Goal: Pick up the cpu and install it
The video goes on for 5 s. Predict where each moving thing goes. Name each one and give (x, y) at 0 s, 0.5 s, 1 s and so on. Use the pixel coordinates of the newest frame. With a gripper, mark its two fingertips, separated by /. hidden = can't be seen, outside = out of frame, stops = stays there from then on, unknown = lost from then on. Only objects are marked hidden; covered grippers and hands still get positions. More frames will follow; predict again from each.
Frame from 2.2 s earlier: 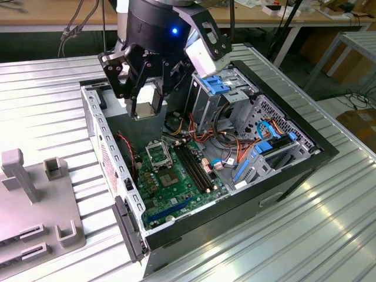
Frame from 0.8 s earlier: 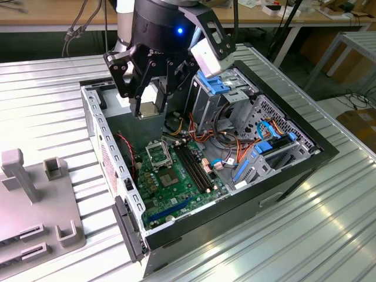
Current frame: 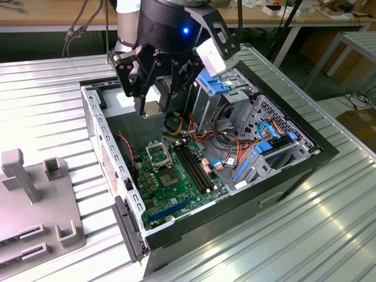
square silver CPU: (153, 109) (158, 109) (163, 108) (165, 110) (167, 114) (168, 114) (169, 115) (169, 115) (169, 116) (170, 118) (171, 119)
gripper: (162, 108)/(141, 111) (167, 107)/(146, 110) (171, 107)/(151, 110) (172, 110)/(153, 113) (174, 112)/(154, 116) (175, 113)/(156, 117) (176, 113)/(156, 117) (176, 113)/(156, 117) (176, 115)/(157, 118) (177, 117)/(157, 121) (178, 119)/(159, 122)

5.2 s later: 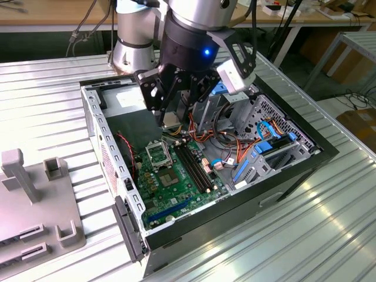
square silver CPU: (171, 120) (171, 121) (171, 122) (172, 125) (172, 129) (172, 131) (173, 132) (173, 132) (174, 133) (176, 134) (181, 136)
gripper: (178, 119)/(159, 122) (179, 119)/(160, 123) (179, 120)/(160, 124) (179, 124)/(160, 128) (179, 129)/(161, 133) (179, 131)/(161, 135) (179, 131)/(161, 135) (179, 131)/(161, 135) (180, 131)/(161, 135) (184, 133)/(166, 137) (189, 135)/(172, 139)

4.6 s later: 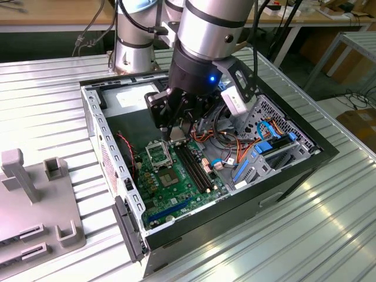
square silver CPU: (177, 134) (182, 136) (182, 140) (182, 143) (178, 148) (175, 152) (172, 158) (171, 167) (170, 171) stops
gripper: (185, 133)/(168, 137) (189, 135)/(173, 139) (189, 140)/(173, 144) (188, 143)/(172, 147) (185, 147)/(169, 151) (182, 151)/(166, 156) (179, 158)/(163, 162) (176, 169)/(161, 173) stops

